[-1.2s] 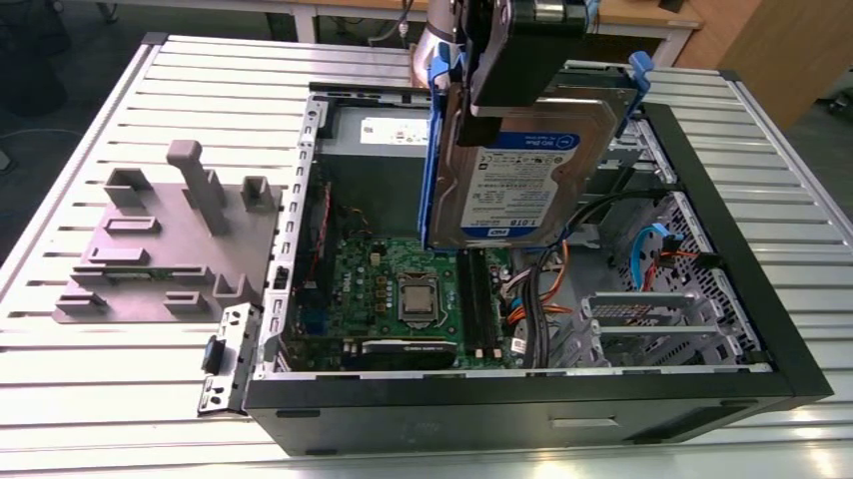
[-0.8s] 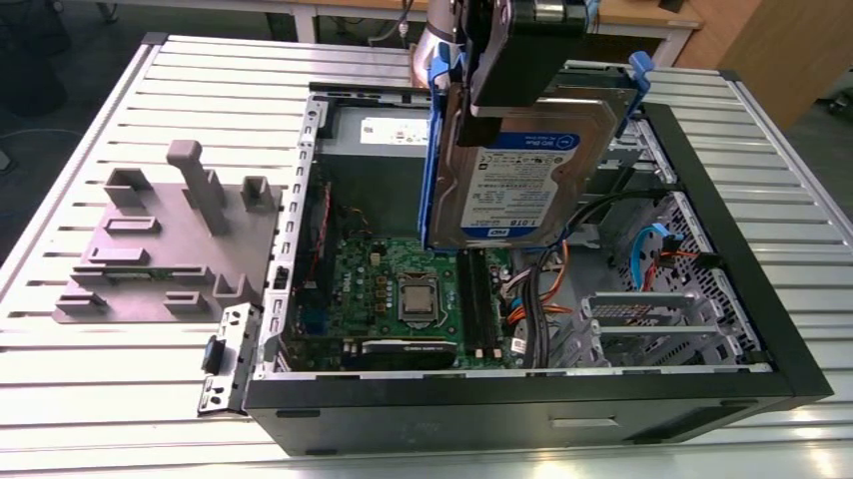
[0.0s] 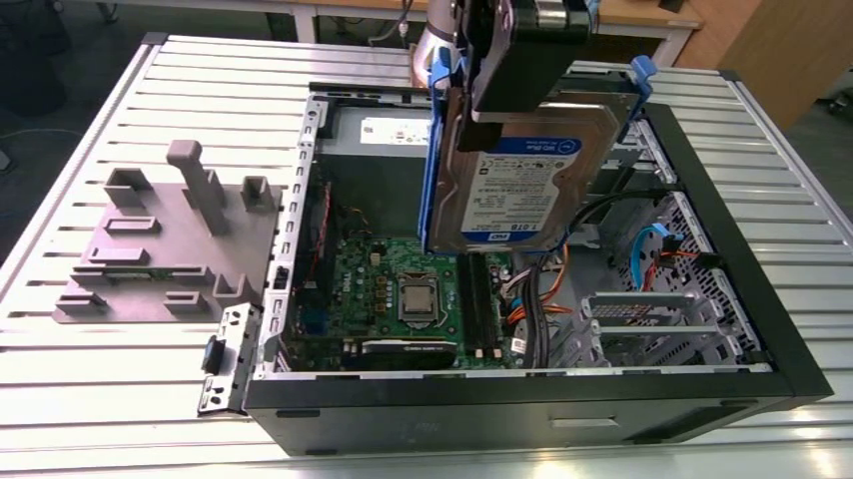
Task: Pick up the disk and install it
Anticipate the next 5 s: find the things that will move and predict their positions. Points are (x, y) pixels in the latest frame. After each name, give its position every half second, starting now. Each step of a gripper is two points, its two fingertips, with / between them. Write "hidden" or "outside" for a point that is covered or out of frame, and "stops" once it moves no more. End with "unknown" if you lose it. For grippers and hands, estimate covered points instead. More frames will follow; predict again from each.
hard disk in blue caddy: (516, 169) (535, 174) (553, 179) (572, 183) (591, 188) (602, 191) (608, 193) (611, 195) (613, 199) (620, 202) (631, 205)
gripper: (466, 110)/(472, 140) (479, 117)/(486, 148) (514, 124)/(523, 154) (534, 133)/(544, 164) (541, 139)/(551, 171) (556, 144)/(567, 176) (560, 145)/(571, 177) (560, 146)/(572, 178) (561, 149)/(573, 182) (565, 153)/(576, 185) (583, 155)/(596, 187)

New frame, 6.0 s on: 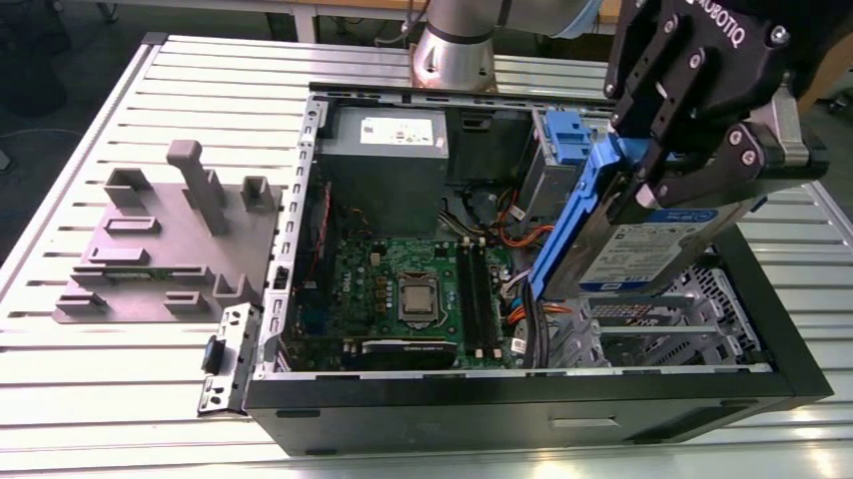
hard disk in blue caddy: (658, 225) (666, 229) (679, 232) (695, 234) (704, 239) (713, 244) (721, 247) (724, 250) (724, 253) (720, 256) (718, 259)
gripper: (604, 179)/(618, 213) (616, 183)/(630, 217) (626, 186)/(641, 220) (646, 189)/(661, 222) (660, 193)/(676, 226) (671, 200)/(688, 234) (679, 205)/(696, 239) (683, 206)/(700, 240) (683, 209)/(700, 242) (681, 214)/(697, 247) (679, 218)/(695, 251)

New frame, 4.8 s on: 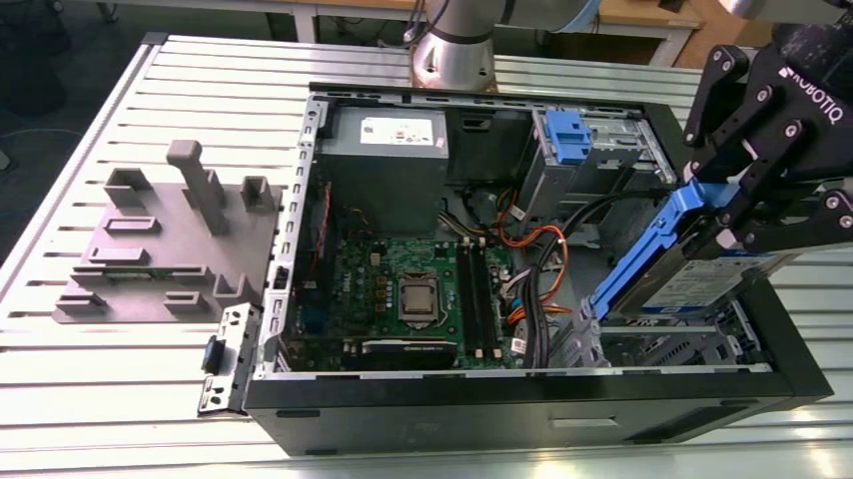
hard disk in blue caddy: (718, 258) (717, 261) (716, 264) (714, 268) (711, 269) (710, 270) (710, 271) (706, 275) (640, 321) (624, 333) (624, 333)
gripper: (679, 216)/(696, 249) (678, 220)/(694, 253) (676, 224)/(691, 257) (674, 227)/(689, 260) (673, 230)/(688, 263) (672, 232)/(687, 264) (672, 232)/(686, 264) (672, 232)/(686, 264) (670, 227)/(689, 269) (666, 233)/(684, 274) (659, 240)/(677, 281)

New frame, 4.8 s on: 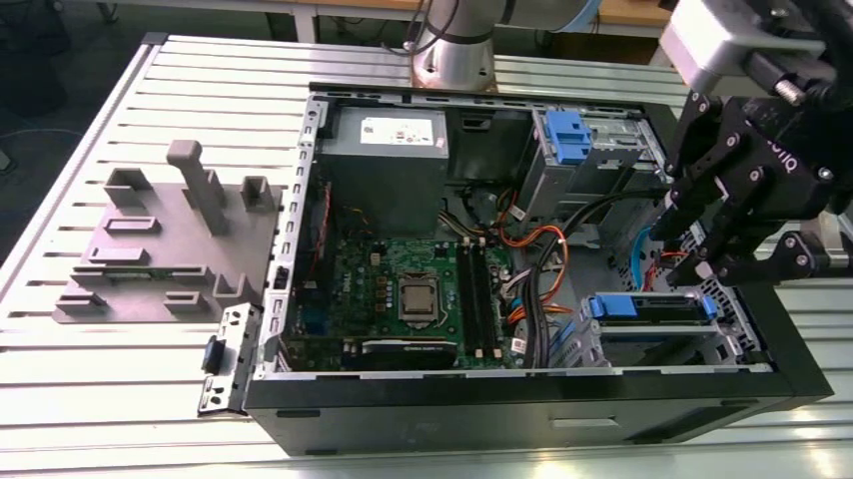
gripper: (662, 237)/(680, 278) (657, 247)/(672, 283) (655, 267)/(659, 277) (651, 279)/(651, 280) (643, 288)/(644, 288) (638, 293)/(638, 294) (637, 294)/(638, 295) (637, 294)/(638, 295) (639, 294)/(639, 295) (650, 294)/(650, 295) (659, 294)/(659, 295)

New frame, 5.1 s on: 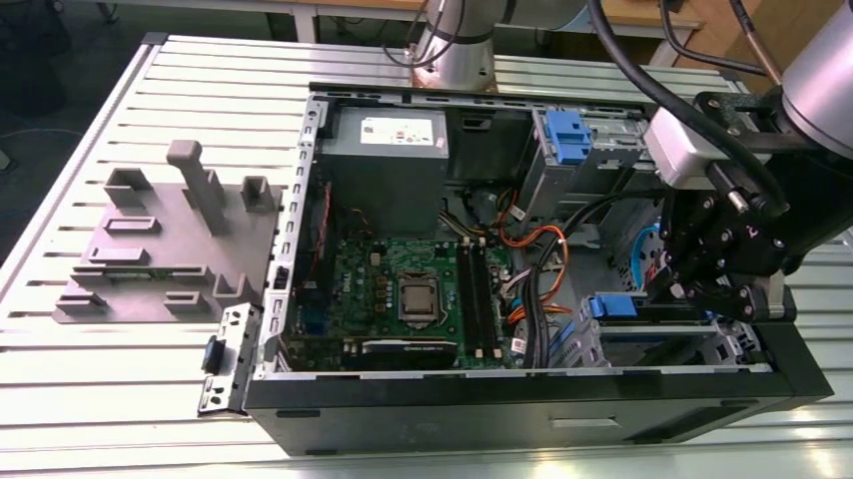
gripper: (659, 295)/(659, 295) (659, 295)/(659, 295) (665, 295)/(665, 295) (686, 295)/(686, 296) (690, 288)/(690, 288) (690, 280)/(690, 281) (693, 273)/(693, 273) (698, 268)/(699, 268) (706, 264)/(706, 265) (707, 261)/(708, 262) (705, 257)/(705, 258)

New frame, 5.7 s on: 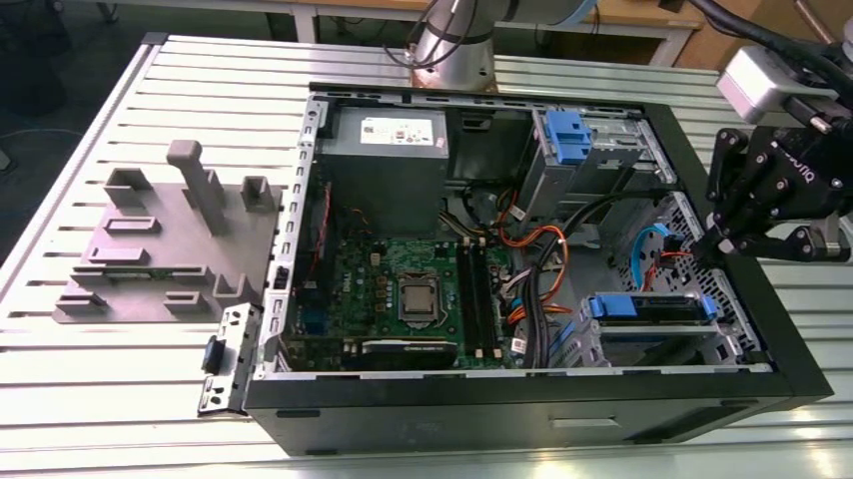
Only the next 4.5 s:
gripper: (704, 256)/(705, 257) (701, 250)/(709, 264) (702, 251)/(710, 265) (699, 248)/(712, 269) (697, 243)/(710, 263) (697, 240)/(710, 260) (702, 246)/(716, 265) stops

